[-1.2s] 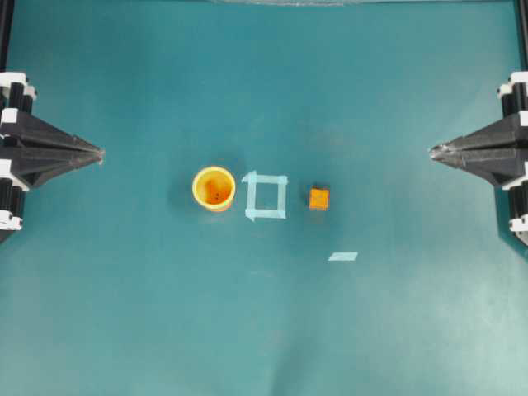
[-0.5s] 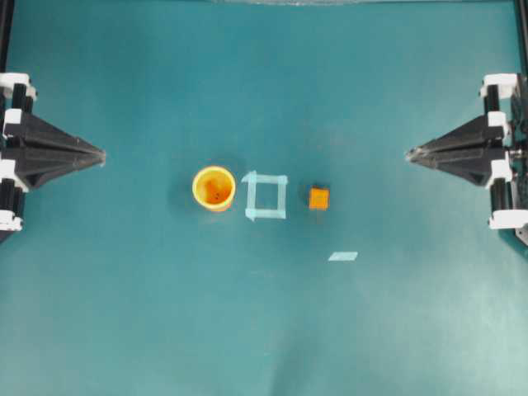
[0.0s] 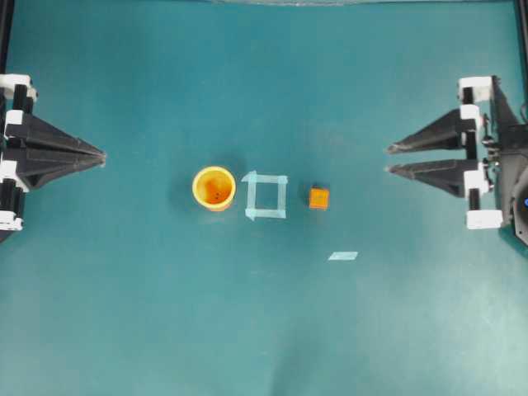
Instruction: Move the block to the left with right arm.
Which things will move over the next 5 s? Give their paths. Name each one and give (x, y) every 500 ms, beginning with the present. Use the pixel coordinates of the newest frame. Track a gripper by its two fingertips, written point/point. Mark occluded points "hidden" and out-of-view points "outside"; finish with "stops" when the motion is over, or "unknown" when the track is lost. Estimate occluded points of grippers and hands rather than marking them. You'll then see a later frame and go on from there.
orange block: (318, 198) (318, 198) (318, 198) (318, 198) (319, 197) (320, 191) (322, 186) (314, 179) (263, 166) (201, 153) (159, 153)
robot's right gripper: (394, 182)/(393, 134) (339, 199)/(340, 144) (312, 211)/(315, 162) (312, 218)/(317, 171) (313, 225)/(319, 180) (314, 218)/(318, 184) (324, 207)/(328, 169) (313, 197)/(316, 156) (259, 190)/(262, 147) (189, 170)/(193, 125) (150, 170)/(155, 125)

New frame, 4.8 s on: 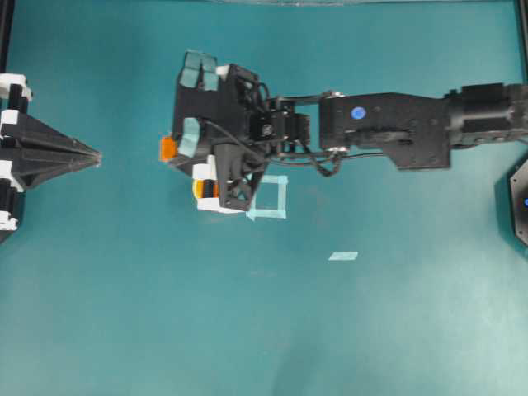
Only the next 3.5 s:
orange block: (172, 148) (141, 159) (131, 166) (126, 172) (126, 183) (123, 184) (119, 182) (116, 180)
robot's left gripper: (93, 145)/(93, 153) (93, 145)/(92, 153) (90, 143)/(89, 152) (90, 143)/(89, 151) (87, 141)/(86, 149) stops
robot's right gripper: (165, 170)/(170, 125) (133, 177)/(137, 132) (126, 189)/(130, 144) (120, 192)/(123, 147) (121, 207)/(123, 161) (117, 204)/(120, 159) (112, 202)/(115, 156) (111, 202)/(114, 156)

